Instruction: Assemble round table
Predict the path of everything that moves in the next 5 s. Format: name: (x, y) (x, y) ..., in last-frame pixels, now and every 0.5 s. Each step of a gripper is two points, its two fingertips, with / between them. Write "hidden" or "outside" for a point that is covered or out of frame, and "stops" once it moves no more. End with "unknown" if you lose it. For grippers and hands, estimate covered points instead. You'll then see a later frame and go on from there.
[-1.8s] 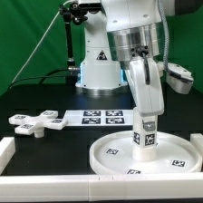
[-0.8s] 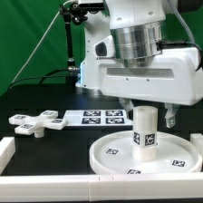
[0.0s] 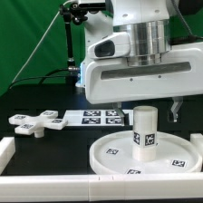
gripper: (130, 125)/(168, 122) (133, 127)/(164, 119) (138, 130)/(156, 119) (146, 131)/(151, 120) (147, 131)/(146, 120) (146, 130)/(145, 122) (141, 129)/(151, 122) (139, 129)/(153, 123) (135, 131)/(156, 121) (103, 116)/(125, 108) (102, 116)/(125, 108)

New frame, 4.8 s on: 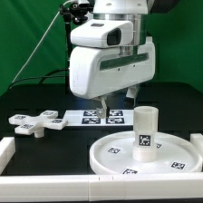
gripper: (105, 117)/(127, 108) (76, 115)/(100, 108) (63, 112)/(90, 106) (36, 108)/(66, 103) (23, 109)/(53, 105) (19, 110)/(50, 106) (16, 115)/(46, 109) (15, 118)/(45, 112) (19, 122)/(48, 115) (20, 125)/(48, 118) (20, 125)/(48, 118)

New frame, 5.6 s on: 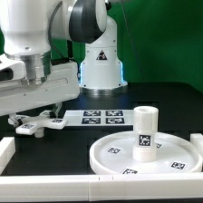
white cross-shaped table base: (38, 123) (37, 123) (53, 109) (70, 100) (101, 94) (128, 88) (137, 84) (143, 86) (144, 93) (145, 99) (145, 103)
gripper: (20, 128)/(49, 120) (24, 127)/(44, 121) (38, 114)/(59, 109) (57, 103)/(80, 98) (82, 97)/(103, 92) (113, 93)/(134, 87) (129, 87)/(150, 81) (134, 91)/(155, 85) (134, 96)/(154, 91) (134, 103)/(154, 97) (135, 108)/(155, 101)

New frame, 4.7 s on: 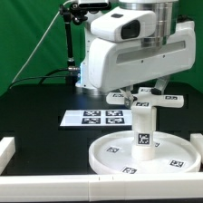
gripper: (134, 106)/(154, 100) (135, 108)/(155, 102) (134, 108)/(155, 102) (132, 107)/(157, 104) (133, 106)/(160, 105) (134, 104)/(157, 107) (140, 105)/(154, 108) (142, 103)/(154, 109) (142, 90)/(160, 93) (134, 93)/(165, 94) (132, 94)/(169, 91)

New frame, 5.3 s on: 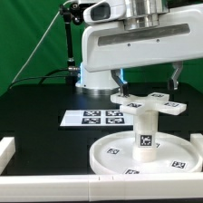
white cylindrical table leg: (145, 134) (145, 134) (145, 134) (145, 134) (145, 134) (145, 134) (145, 134) (145, 134) (140, 135) stops
white round tabletop: (146, 157) (146, 157) (146, 157) (146, 157) (146, 157) (146, 157) (146, 157) (146, 157) (141, 157) stops
white cross-shaped table base: (148, 104) (148, 104) (148, 104) (148, 104) (148, 104) (148, 104) (148, 104) (147, 104) (142, 104) (140, 104) (140, 104)
gripper: (129, 94)/(168, 89) (130, 95)/(166, 88) (139, 98)/(157, 90) (146, 98)/(150, 91) (151, 100)/(141, 92) (150, 103)/(137, 94) (153, 104)/(141, 96) (151, 111)/(139, 101) (143, 110)/(136, 103) (136, 110)/(141, 103) (131, 109)/(147, 104)

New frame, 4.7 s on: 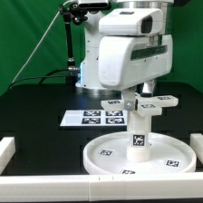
white cylindrical table leg: (139, 134) (139, 134) (140, 134) (142, 134) (144, 134) stops
white round tabletop: (140, 157) (140, 157) (140, 157) (143, 157) (145, 157) stops
white cross-shaped table base: (140, 104) (140, 104) (141, 104) (143, 104) (145, 104) (147, 105) stops
gripper: (133, 109)/(145, 104) (129, 108)/(149, 105) (127, 107)/(153, 105) (128, 106)/(154, 106) (136, 105)/(154, 107) (142, 105)/(150, 109) (142, 88)/(157, 90) (139, 87)/(165, 86) (134, 91)/(172, 87) (133, 93)/(170, 87) (137, 96)/(164, 89)

